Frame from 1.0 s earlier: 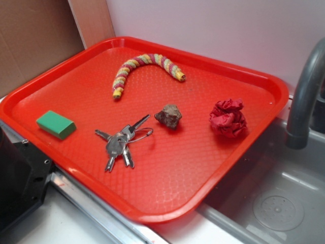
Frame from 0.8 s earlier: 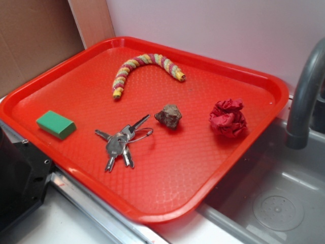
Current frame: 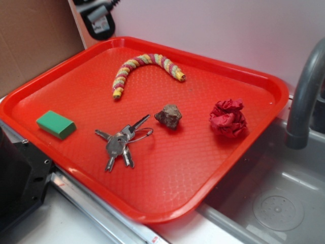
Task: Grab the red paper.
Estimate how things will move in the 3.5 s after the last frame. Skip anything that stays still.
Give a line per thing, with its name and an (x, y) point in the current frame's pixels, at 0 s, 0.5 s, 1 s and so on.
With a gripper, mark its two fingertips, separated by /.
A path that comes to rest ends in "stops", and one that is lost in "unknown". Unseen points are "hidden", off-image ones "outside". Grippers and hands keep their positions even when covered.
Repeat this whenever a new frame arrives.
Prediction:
crumpled red paper: (229, 118) (229, 118) (229, 118) (233, 119) (236, 120) (237, 117) (221, 95) (167, 40)
robot's right gripper: (105, 14)/(114, 30) (108, 15)/(116, 31) (190, 64)/(186, 89) (217, 95)/(208, 122) (229, 110)/(214, 140) (247, 114)/(236, 143) (233, 102)/(226, 127) (163, 34)/(168, 58)

